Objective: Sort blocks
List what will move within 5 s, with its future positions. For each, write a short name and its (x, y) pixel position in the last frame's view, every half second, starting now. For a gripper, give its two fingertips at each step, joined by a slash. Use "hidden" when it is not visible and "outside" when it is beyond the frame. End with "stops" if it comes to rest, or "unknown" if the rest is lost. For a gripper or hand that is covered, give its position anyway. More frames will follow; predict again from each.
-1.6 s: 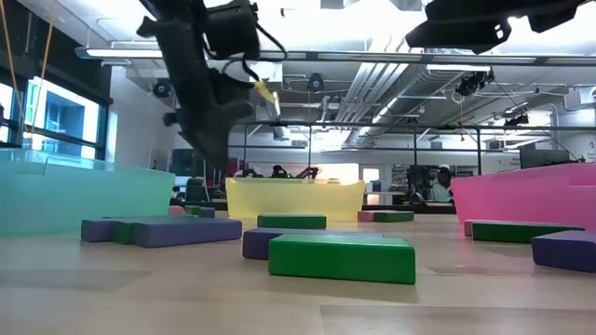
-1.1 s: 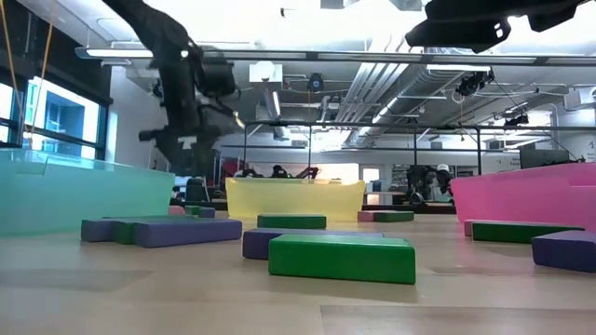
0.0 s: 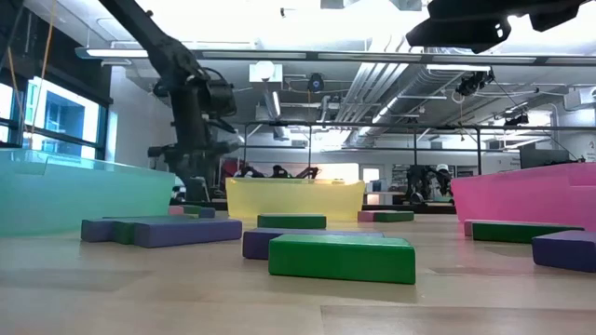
green block: (192, 210) (191, 207) (191, 203) (224, 157) (283, 145) (295, 182) hidden hidden hidden hidden hidden
green block: (394, 217) (394, 217) (394, 217) (394, 217) (394, 217) (394, 217) (394, 217) (394, 217) (394, 217) (400, 218) (407, 220)
robot's left gripper: (189, 187)/(207, 187) (177, 208)/(196, 209) (181, 212)/(191, 212) (226, 153)/(231, 153) (309, 119)/(313, 118) (300, 183)/(306, 183) (285, 171)/(295, 168) (279, 114)/(288, 113) (258, 112)/(268, 105) stops
robot's right gripper: (427, 18)/(408, 42) (427, 17)/(408, 42) (430, 16)/(409, 42) (430, 16)/(409, 42) (426, 11)/(407, 37) (427, 14)/(408, 39) (435, 11)/(426, 35) (407, 96)/(416, 109) (372, 193)/(386, 191) (376, 214)/(390, 213) (382, 179)/(393, 181)

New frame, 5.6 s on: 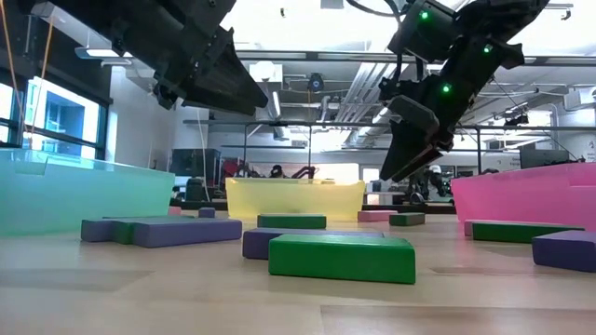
purple block: (572, 251) (572, 251) (572, 251) (572, 251) (572, 251) (572, 251) (559, 236) (494, 160) (475, 113) hidden hidden
robot's right gripper: (382, 179)/(393, 181) (383, 177)/(393, 179) (397, 211)/(397, 205) (397, 213)/(396, 206) (408, 215)/(391, 209) (534, 199)/(481, 203) outside/(525, 233) (555, 228)/(531, 227) (491, 117)/(491, 116) (549, 177)/(555, 175) (569, 192)/(573, 187)

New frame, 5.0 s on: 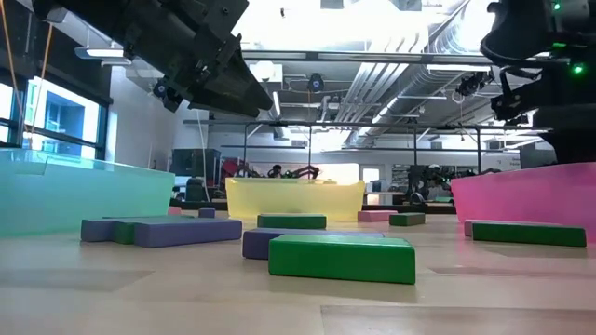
robot's right gripper: (569, 192)/(573, 187) outside outside outside outside outside outside outside outside outside outside

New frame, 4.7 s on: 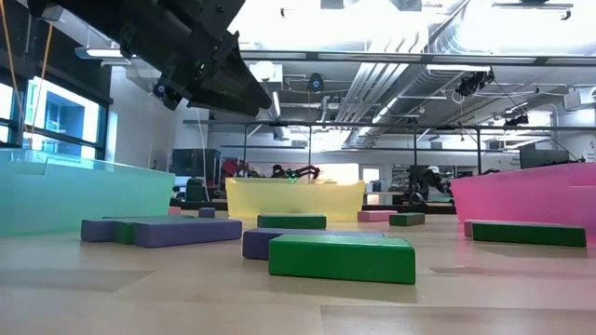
green block: hidden (591, 48) hidden hidden hidden hidden (319, 87) (289, 145) (275, 188) hidden hidden
robot's left gripper: (259, 110)/(269, 103) (272, 94)/(281, 88) (384, 31)/(390, 28) outside outside (435, 38)/(439, 35) (327, 111)/(329, 111) (277, 160)/(279, 159) (269, 196)/(273, 196) (256, 160)/(265, 160) (266, 30)/(270, 25)
robot's right gripper: outside (577, 58)/(570, 56) outside outside outside outside outside outside outside outside outside

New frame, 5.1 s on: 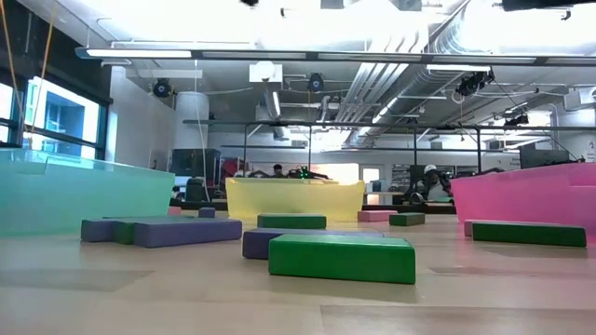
pink block: hidden hidden hidden hidden hidden hidden hidden hidden hidden (47, 85) (118, 143)
robot's left gripper: (259, 5)/outside outside outside outside outside outside outside outside outside (125, 99)/(129, 97) (93, 154)/(97, 157)
robot's right gripper: outside/(501, 8) (474, 35)/(469, 37) (477, 39)/(470, 39) (477, 38)/(470, 39) (476, 37)/(469, 38) (468, 40)/(463, 41) stops

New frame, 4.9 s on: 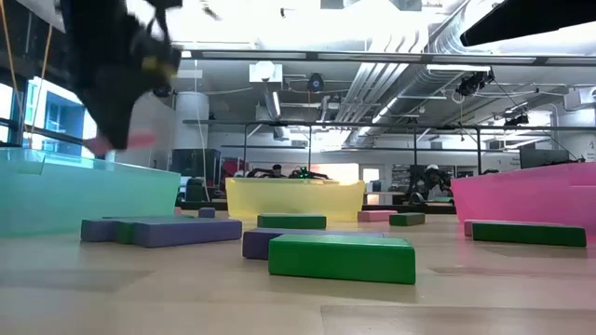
purple block: (207, 213) (207, 213) (207, 213) (207, 213) (207, 213) (207, 213) (207, 213) (208, 213) (207, 198) (248, 136) (317, 50)
robot's left gripper: (112, 143)/(116, 146) (53, 202)/(57, 203) (38, 187)/(52, 191) (160, 115)/(177, 104) (163, 170)/(178, 171) (204, 173)/(218, 170) (215, 186)/(230, 184) (203, 214)/(218, 214) (197, 216)/(203, 216) (229, 123)/(234, 121) (320, 55)/(322, 50)
robot's right gripper: (465, 40)/(461, 43) (464, 43)/(460, 46) (463, 44)/(459, 46) (452, 53)/(450, 54) (453, 53)/(451, 55) (454, 55)/(452, 57) (454, 53)/(451, 56) (455, 55)/(452, 57) (456, 55)/(452, 58) (451, 65)/(451, 67) (431, 15)/(414, 35)

